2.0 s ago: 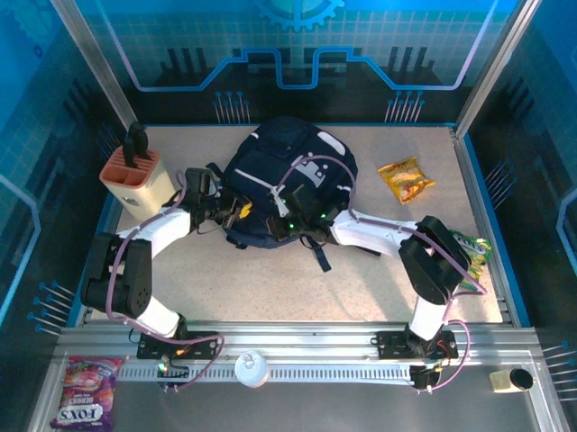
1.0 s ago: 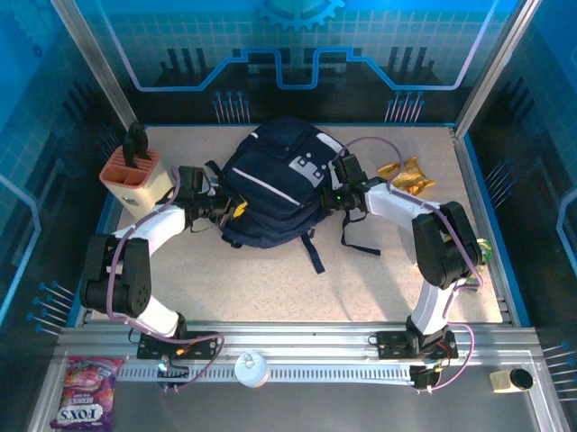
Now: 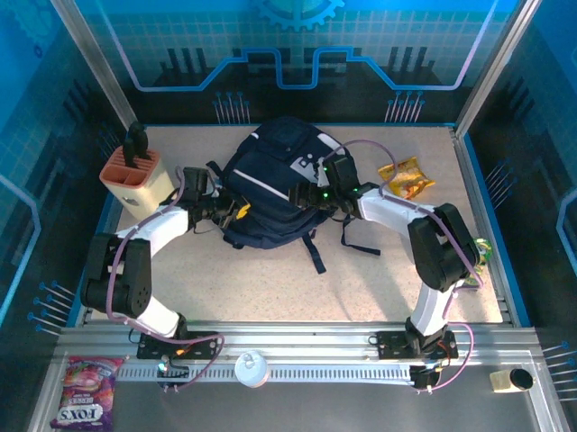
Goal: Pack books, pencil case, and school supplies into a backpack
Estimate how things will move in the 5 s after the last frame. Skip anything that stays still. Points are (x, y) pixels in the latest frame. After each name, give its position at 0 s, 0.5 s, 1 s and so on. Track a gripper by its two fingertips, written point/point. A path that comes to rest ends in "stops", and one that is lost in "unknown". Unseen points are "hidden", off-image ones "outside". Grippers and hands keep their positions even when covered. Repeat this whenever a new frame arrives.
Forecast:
left gripper: (248, 202)/(251, 205) (248, 202)/(251, 205) (248, 202)/(251, 205) (248, 202)/(251, 205) (248, 202)/(251, 205) (253, 203)/(256, 207) (280, 206)/(280, 217) (301, 210)/(298, 225) (302, 215)/(298, 228) (304, 220)/(301, 229) (307, 224)/(306, 229)
right gripper: (290, 202)/(291, 187) (292, 212)/(291, 199) (294, 223)/(291, 210) (296, 231)/(290, 220) (301, 225)/(298, 220) (286, 235)/(282, 229) (304, 220)/(306, 210) (319, 209)/(325, 195) (318, 208)/(325, 195) (316, 208)/(323, 196) (312, 210)/(316, 204)

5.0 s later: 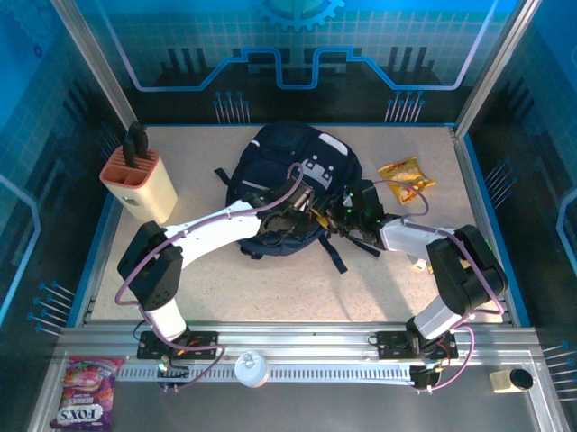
navy blue backpack: (294, 188) (298, 187) (302, 188) (308, 194) (311, 198) (312, 197) (312, 197) (313, 197) (314, 197) (312, 197) (297, 188)
left gripper: (307, 224)/(306, 229) (284, 220)/(283, 224) (278, 218)/(277, 223) (298, 225)/(295, 232) (308, 230)/(305, 237) (293, 229)/(292, 234) (275, 216)/(273, 226) (273, 213)/(270, 226) (279, 223)/(274, 234) (278, 218)/(276, 222) (262, 203)/(262, 209)
right gripper: (312, 210)/(316, 204) (318, 210)/(321, 205) (328, 204)/(331, 199) (330, 210)/(332, 203) (330, 217)/(332, 211) (335, 216)/(337, 211) (339, 214)/(341, 210) (340, 214)/(341, 210) (339, 214)/(341, 210) (337, 213)/(339, 209) (318, 203)/(320, 198)

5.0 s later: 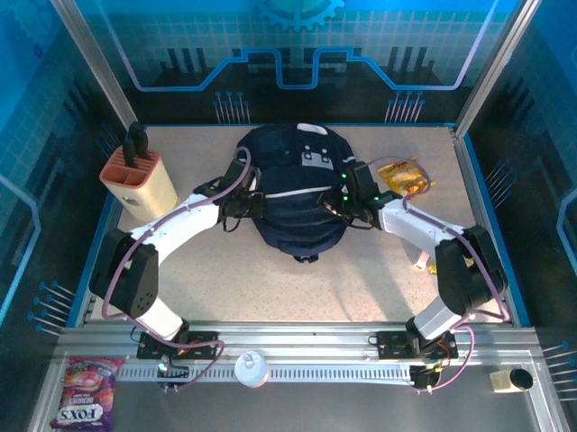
small pink eraser: (423, 258) (423, 258) (423, 258) (422, 258) (419, 254) hidden (371, 221) (361, 217) (348, 213) (330, 198) hidden
left gripper: (262, 203)/(262, 209) (257, 194)/(256, 208) (264, 189)/(263, 207) (270, 190)/(269, 208) (274, 191)/(273, 209) (305, 204)/(298, 220) (314, 213)/(302, 224) (313, 205)/(304, 212) (312, 193)/(305, 198) (312, 178)/(309, 182) (314, 165)/(311, 170)
right gripper: (318, 203)/(320, 198) (316, 198)/(322, 182) (381, 221)/(391, 209) (407, 253)/(430, 261) (411, 251)/(425, 256) (384, 233)/(391, 226) (370, 224)/(376, 214) (359, 220)/(365, 210) (348, 216)/(352, 207) (330, 201)/(335, 191) (316, 180)/(323, 168)

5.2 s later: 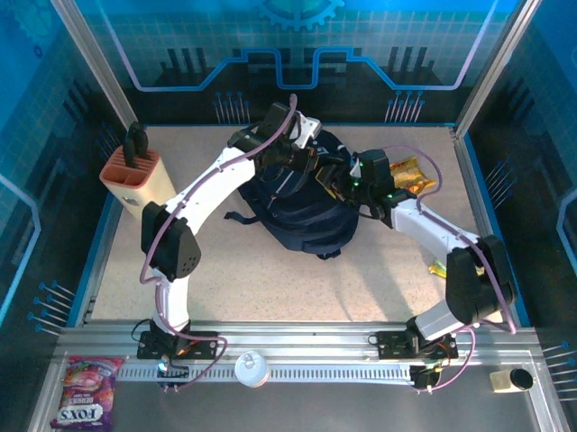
navy blue backpack: (298, 187) (298, 188) (298, 188) (298, 188) (305, 188) (317, 187) stops
left gripper: (313, 163)/(310, 168) (307, 163)/(306, 180) (262, 168)/(268, 184) (267, 177)/(273, 190) (274, 185)/(278, 190) (298, 187)/(300, 192) stops
right gripper: (316, 178)/(325, 166) (350, 199)/(359, 185) (355, 207)/(364, 192) (343, 211)/(351, 194) (321, 217)/(326, 200) (297, 227)/(294, 211) (294, 223)/(292, 212) (298, 221)/(296, 216) (314, 224)/(311, 217) (321, 229)/(318, 216) (309, 230)/(305, 217)

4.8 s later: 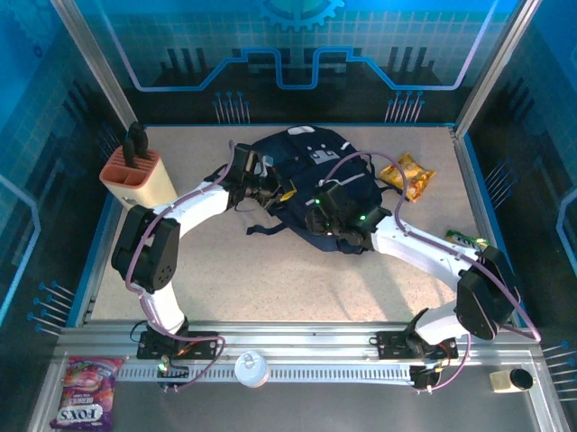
navy blue backpack: (316, 186) (316, 186) (316, 186) (316, 186) (316, 186) (308, 186) (292, 188) (283, 189) (284, 188) stops
left gripper: (293, 186)/(296, 191) (293, 186)/(296, 191) (293, 186)/(296, 191) (293, 186)/(296, 191) (293, 186)/(296, 191) (280, 183)/(282, 187) (254, 186)/(257, 191) (244, 193)/(247, 198) stops
right gripper: (310, 231)/(307, 217) (307, 228)/(304, 216) (307, 230)/(303, 217) (307, 230)/(304, 221) (312, 230)/(310, 225) (319, 220)/(317, 215) (287, 220)/(284, 215) (266, 224)/(263, 218) (276, 228)/(274, 222) (305, 227)/(303, 221) (320, 213)/(318, 208)

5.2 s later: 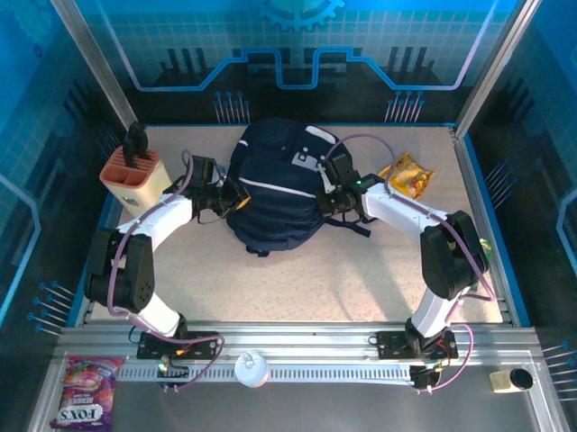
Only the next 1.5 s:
left gripper: (247, 194)/(250, 198) (223, 176)/(232, 190) (206, 177)/(223, 192) (192, 191)/(218, 199)
right gripper: (321, 206)/(319, 201) (351, 200)/(352, 185) (366, 200)/(382, 187) (371, 204)/(409, 199)

